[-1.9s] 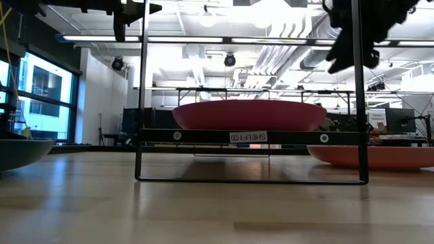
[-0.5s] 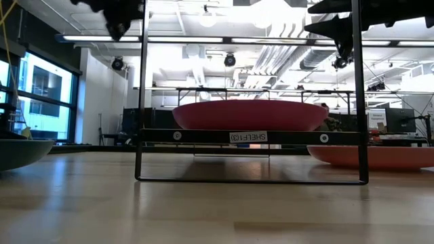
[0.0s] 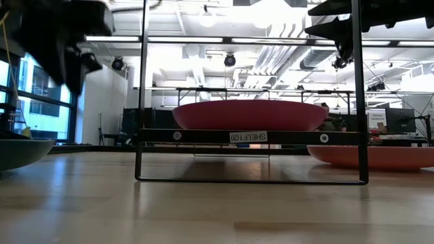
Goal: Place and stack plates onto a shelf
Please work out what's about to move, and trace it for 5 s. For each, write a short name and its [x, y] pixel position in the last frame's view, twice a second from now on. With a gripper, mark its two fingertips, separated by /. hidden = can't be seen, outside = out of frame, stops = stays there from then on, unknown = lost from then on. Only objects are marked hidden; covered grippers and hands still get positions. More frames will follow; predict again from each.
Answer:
dark green plate: [15, 155] [15, 155] [12, 155] [45, 138] [131, 98] [216, 57] [246, 74] [250, 87] [251, 100] stops
robot's left gripper: [79, 97]/[66, 89] [64, 136]/[36, 132] [49, 160]/[19, 160] [3, 116]/[1, 115] [113, 43]/[113, 43] [190, 56]/[190, 56] [204, 79]/[204, 79] [204, 88]/[205, 88] [204, 80]/[211, 73] [190, 8]/outside [168, 5]/outside
robot's right gripper: [308, 15]/[306, 30] [311, 33]/[310, 47] [312, 33]/[310, 47] [312, 35]/[311, 49] [312, 36]/[311, 49] [312, 36]/[311, 49] [312, 36]/[311, 49] [313, 38]/[312, 51] [313, 38]/[312, 51] [310, 29]/[309, 44] [308, 12]/[305, 27]

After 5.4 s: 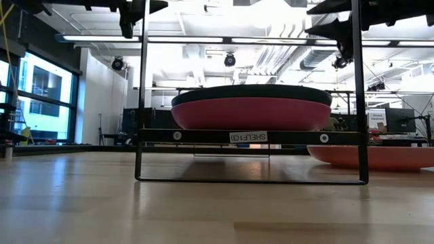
salmon orange plate: [377, 157] [377, 157] [377, 157] [378, 154] [381, 139] [384, 123] [357, 90] [285, 68] [246, 86] [247, 79] [260, 96]
robot's right gripper: [306, 15]/[305, 30] [363, 112]/[373, 114] [382, 138]/[389, 139] [382, 152]/[388, 150] [383, 158]/[386, 157] [395, 136]/[395, 136] [386, 87]/[386, 87] [299, 73]/[299, 73] [275, 98]/[275, 98] [282, 71]/[282, 71] [286, 96]/[286, 96]

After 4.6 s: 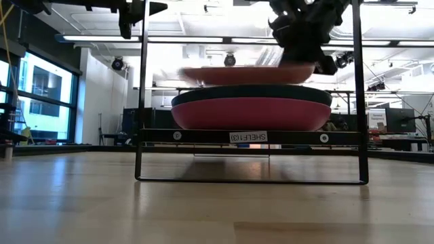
salmon orange plate: [248, 77] [260, 96] [255, 94] [252, 94] stops
robot's left gripper: [168, 5]/outside [168, 5]/outside [168, 5]/outside [168, 6]/outside [168, 6]/outside outside outside [129, 14]/[129, 14] [121, 41]/[121, 41] [120, 52]/[120, 52] [120, 52]/[120, 52]
robot's right gripper: [282, 76]/[282, 76] [286, 96]/[286, 96] [279, 76]/[285, 86] [319, 57]/[322, 75] outside/[290, 20] outside/[290, 18] outside/[290, 17] outside/[290, 17] outside/[290, 17] [320, 14]/[315, 34] [347, 25]/[347, 25]

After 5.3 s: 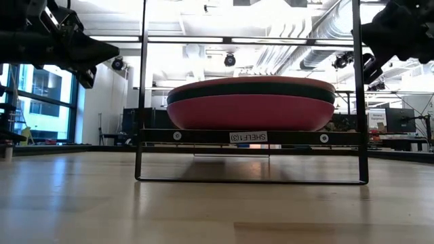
robot's left gripper: [120, 52]/[120, 52] [120, 53]/[120, 53] [120, 53]/[120, 53] [111, 28]/[111, 28] [114, 49]/[114, 49] [109, 55]/[109, 55] stops
robot's right gripper: [353, 32]/[353, 33] [359, 40]/[359, 40] [368, 39]/[368, 39] stops

